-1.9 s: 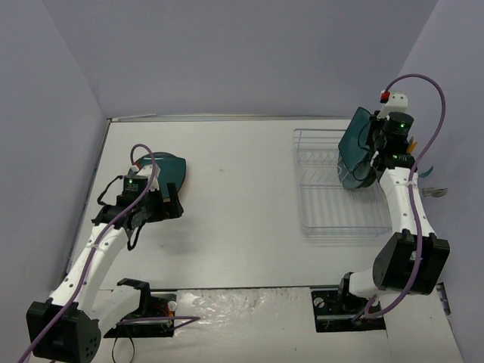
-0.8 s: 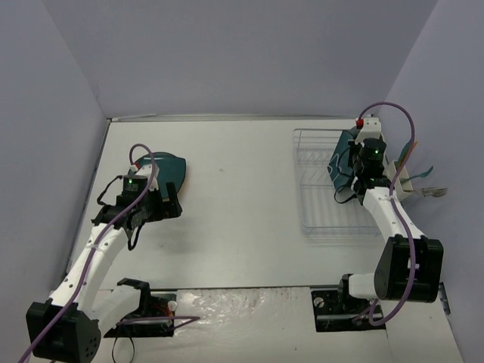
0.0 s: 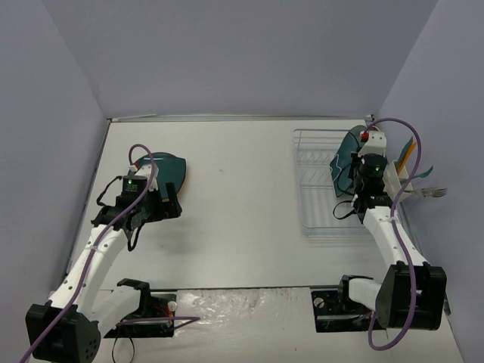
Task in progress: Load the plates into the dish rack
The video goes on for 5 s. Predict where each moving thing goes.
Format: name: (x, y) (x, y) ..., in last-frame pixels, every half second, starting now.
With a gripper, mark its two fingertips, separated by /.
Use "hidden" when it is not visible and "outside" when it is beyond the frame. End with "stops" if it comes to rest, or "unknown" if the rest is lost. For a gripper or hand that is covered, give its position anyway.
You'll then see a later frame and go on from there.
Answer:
square teal plate: (157, 176) (157, 176) (157, 176) (157, 176) (157, 176) (157, 176) (157, 176) (157, 176) (157, 176) (180, 176) (214, 174)
round teal floral plate: (157, 175) (157, 175) (157, 175) (157, 175) (157, 175) (157, 175) (157, 175) (157, 175) (157, 175) (179, 175) (211, 174)
robot's left gripper: (155, 212)/(180, 209) (155, 213)/(180, 209) (155, 212)/(180, 209) (154, 212)/(179, 209) (154, 212)/(179, 209) (154, 212)/(179, 209) (148, 212)/(173, 203) (124, 198)/(145, 182) (130, 178)/(150, 168) (146, 178)/(165, 169) (198, 189)/(218, 183)
robot's right gripper: (360, 161)/(360, 161) (361, 165)/(361, 165) (361, 165)/(361, 165) (358, 163)/(358, 163) (357, 159)/(357, 159) (346, 171)/(361, 175) (335, 139)/(364, 145) (275, 158)/(294, 157) (260, 169)/(276, 166) (254, 172)/(269, 169) (250, 175)/(267, 173)

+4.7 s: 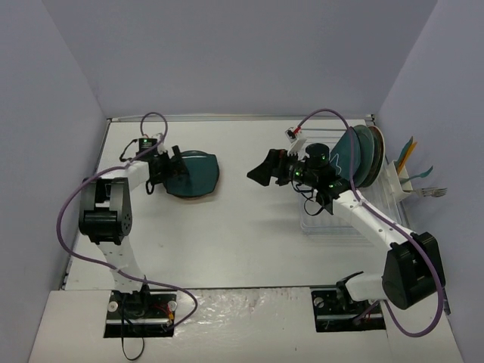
square teal plate: (191, 175) (225, 174) (223, 175) (223, 175) (224, 175) (228, 177) (231, 179) (233, 180) (233, 181) (232, 180) (229, 179)
round teal floral plate: (191, 175) (222, 174) stops
robot's left gripper: (170, 179)/(190, 172) (191, 194)/(212, 187) (177, 185)/(200, 178) (159, 206)/(184, 202) (155, 206)/(181, 204) stops
robot's right gripper: (249, 174)/(266, 171) (253, 173)/(272, 173) (246, 176)/(261, 178) (244, 184)/(255, 187) (249, 182)/(249, 182) (253, 180)/(253, 180) (256, 187)/(256, 187) (257, 189)/(258, 189) (257, 191)/(258, 191) (252, 188)/(262, 194) (244, 181)/(256, 187)

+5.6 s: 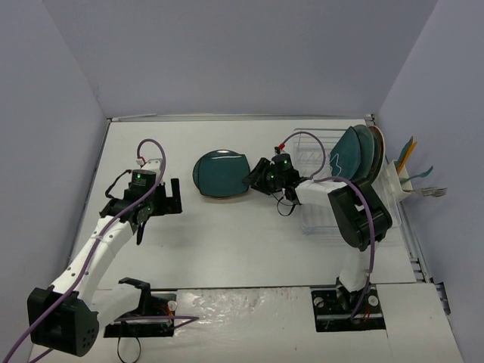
square teal plate: (224, 176) (224, 176) (226, 176) (229, 181) (230, 186) (230, 188) (230, 189) (227, 187) (224, 188) (224, 173) (225, 165)
robot's left gripper: (153, 206)/(179, 204) (163, 208)/(187, 204) (180, 206)/(201, 196) (194, 208)/(212, 194) (205, 204)/(219, 193) (211, 202)/(217, 196) (214, 200)/(217, 197) (212, 195)/(213, 194) (207, 193)/(207, 192) (205, 178)/(206, 177) (206, 173)/(207, 172)
robot's right gripper: (246, 181)/(252, 185) (247, 184)/(249, 185) (249, 183)/(249, 183) (253, 190)/(253, 190) (253, 195)/(253, 195) (253, 198)/(253, 198) (253, 198)/(253, 198) (250, 197)/(254, 202) (247, 181)/(259, 191) (244, 168)/(254, 177) (239, 164)/(244, 171)

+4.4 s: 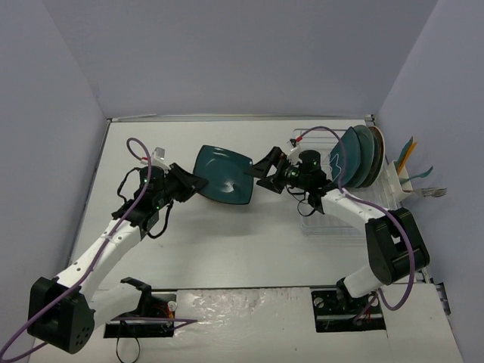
square teal plate: (224, 175) (225, 166) (225, 162) (229, 161) (258, 155) (313, 140) (336, 148) (337, 153) stops
robot's left gripper: (205, 181)/(206, 180) (206, 174)/(207, 173) (206, 171)/(207, 170) (203, 175)/(206, 171) (177, 185)/(198, 176) (143, 194)/(172, 193) (144, 203)/(172, 203) (143, 201)/(171, 202) (143, 201)/(171, 202) (144, 201)/(172, 202) (158, 203)/(185, 201)
robot's right gripper: (246, 172)/(257, 181) (240, 164)/(246, 172) (241, 165)/(242, 167) (242, 165)/(243, 165) (272, 151)/(274, 151) (324, 125)/(326, 125) (349, 137)/(352, 137) (347, 141)/(349, 141) (341, 149)/(343, 148) (333, 151)/(347, 150) (331, 132)/(357, 131)

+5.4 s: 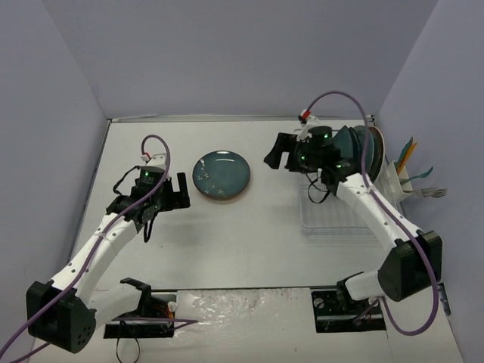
round teal floral plate: (222, 174) (222, 174) (220, 174) (223, 176) (230, 184) (229, 186) (225, 184) (224, 182) (227, 175) (252, 153) (331, 138)
robot's left gripper: (162, 200)/(187, 197) (149, 203)/(176, 201) (147, 208)/(174, 206) (147, 208)/(174, 206) (147, 208)/(174, 207) (147, 208)/(174, 207) (147, 208)/(174, 207) (147, 208)/(174, 207) (147, 208)/(174, 207) (144, 208)/(172, 206) (141, 208)/(169, 206)
robot's right gripper: (268, 158)/(288, 160) (239, 176)/(256, 182) (244, 177)/(247, 178) (247, 180)/(249, 180) (253, 181)/(254, 181) (253, 189)/(255, 190) (242, 181)/(252, 188) (243, 186)/(245, 187) (244, 181)/(245, 181) (275, 140)/(276, 140) (349, 133)/(349, 133)

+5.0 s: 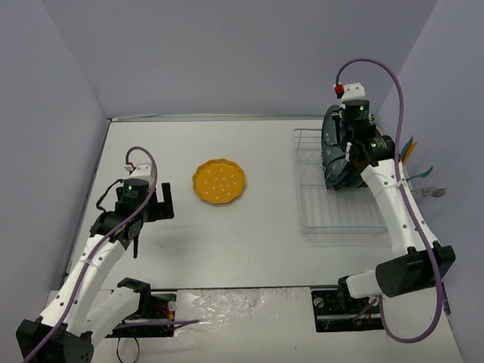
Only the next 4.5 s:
round teal floral plate: (331, 138) (333, 144) (332, 145) (332, 144) (333, 144) (329, 151) (324, 157) stops
robot's left gripper: (141, 208)/(169, 206) (141, 208)/(169, 206) (141, 208)/(168, 206) (141, 208)/(168, 206) (141, 208)/(168, 206) (141, 208)/(168, 206) (141, 209)/(169, 206) (146, 210)/(173, 207) (151, 209)/(177, 206) (151, 208)/(177, 205)
robot's right gripper: (350, 134)/(351, 134) (349, 137)/(350, 137) (350, 136)/(351, 136) (351, 136)/(352, 136) (354, 133)/(354, 133) (346, 145)/(347, 145) (338, 153)/(340, 153) (320, 135)/(344, 137) (236, 159)/(256, 160) (233, 178)/(248, 179)

